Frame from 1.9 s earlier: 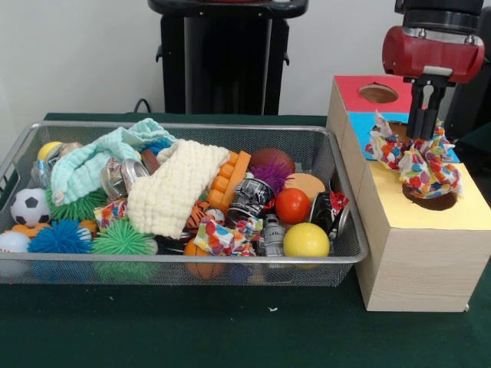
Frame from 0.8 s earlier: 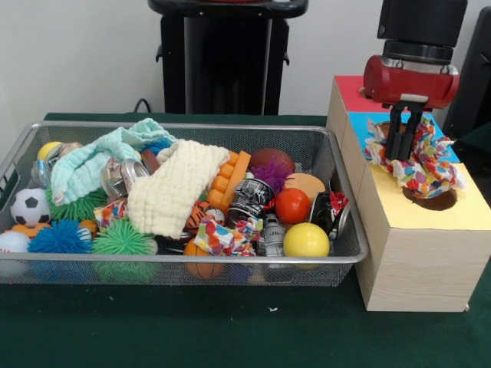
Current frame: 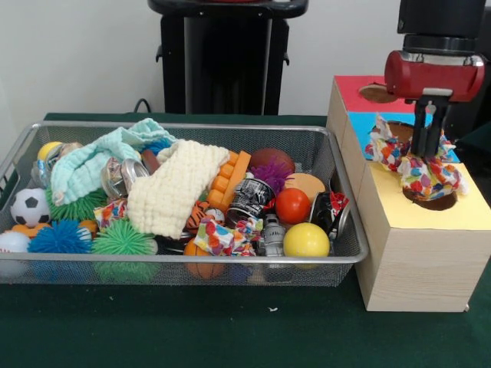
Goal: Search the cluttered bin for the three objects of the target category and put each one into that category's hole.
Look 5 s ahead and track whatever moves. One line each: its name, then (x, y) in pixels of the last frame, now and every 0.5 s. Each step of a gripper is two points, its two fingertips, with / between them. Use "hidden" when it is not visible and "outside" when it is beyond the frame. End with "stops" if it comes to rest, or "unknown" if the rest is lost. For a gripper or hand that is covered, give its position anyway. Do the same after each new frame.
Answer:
crumpled colorful dotted paper: (417, 160) (417, 160) (417, 159) (416, 161) (412, 160) (408, 162) (407, 166) (407, 168) (407, 168) (407, 162) (412, 145)
gripper: (418, 154)/(418, 154) (436, 149)/(436, 149) (438, 152)/(438, 152) (430, 158)/(430, 158) (417, 163)/(417, 163) (414, 170)/(414, 170) (406, 191)/(406, 191) (397, 201)/(397, 201) (397, 202)/(397, 202) (399, 198)/(399, 198) (412, 165)/(412, 165)

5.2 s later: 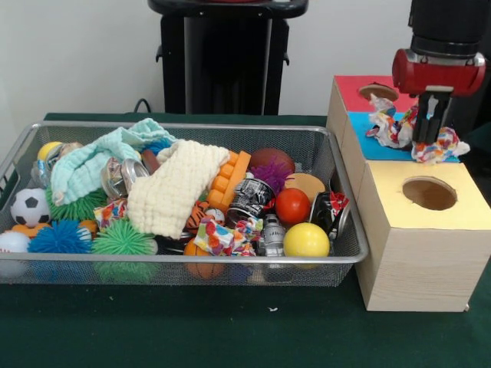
gripper: (419, 140)/(419, 140) (422, 127)/(422, 127) (421, 126)/(421, 126) (420, 123)/(420, 123) (425, 100)/(425, 100) (431, 79)/(431, 79) (424, 81)/(424, 81) (416, 85)/(416, 85) (405, 87)/(405, 87) (395, 90)/(395, 90) (387, 99)/(387, 99)

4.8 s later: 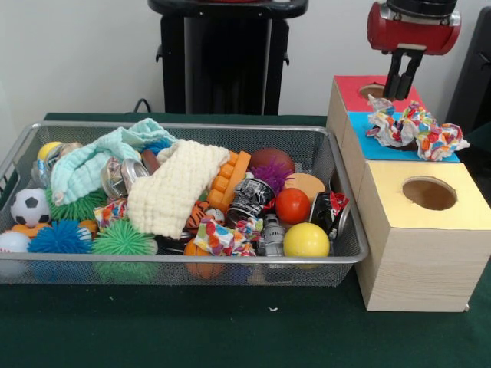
gripper: (389, 97)/(389, 97) (394, 100)/(394, 100) (413, 100)/(413, 100) (416, 100)/(416, 100) (419, 115)/(419, 115) (409, 126)/(409, 126) (405, 124)/(405, 124) (404, 114)/(404, 114) (408, 104)/(408, 104) (427, 95)/(399, 94) (427, 94)/(399, 92)

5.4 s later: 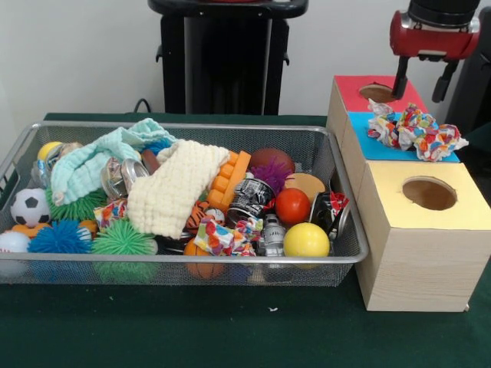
gripper: (426, 98)/(397, 96) (422, 114)/(393, 112) (419, 121)/(390, 118) (415, 123)/(386, 120) (409, 130)/(380, 126) (399, 134)/(385, 133) (391, 135)/(391, 135) (395, 136)/(385, 135) (404, 138)/(375, 135) (405, 139)/(376, 136) (407, 141)/(378, 138)

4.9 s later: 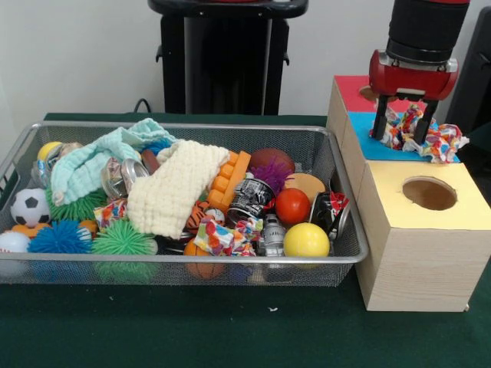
gripper: (407, 141)/(378, 138) (401, 144)/(382, 142) (389, 143)/(389, 143) (388, 143)/(388, 143) (400, 124)/(400, 124) (426, 91)/(426, 91) (436, 97)/(436, 97) (450, 102)/(418, 99) (448, 100)/(417, 97) (422, 96)/(394, 93) (404, 101)/(378, 98)

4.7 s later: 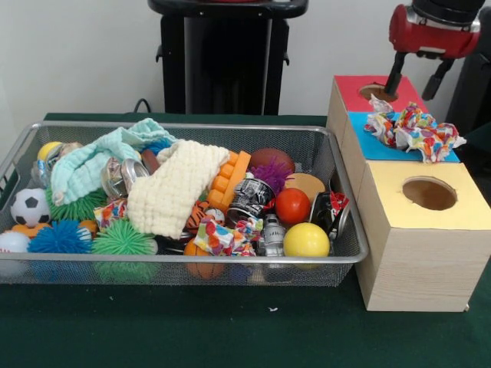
gripper: (417, 96)/(390, 93) (405, 101)/(379, 98) (425, 92)/(396, 88) (435, 85)/(404, 81) (433, 98)/(402, 93) (427, 111)/(397, 107) (421, 116)/(393, 112) (424, 120)/(397, 117) (422, 122)/(395, 119) (425, 137)/(396, 134) (414, 142)/(409, 141)

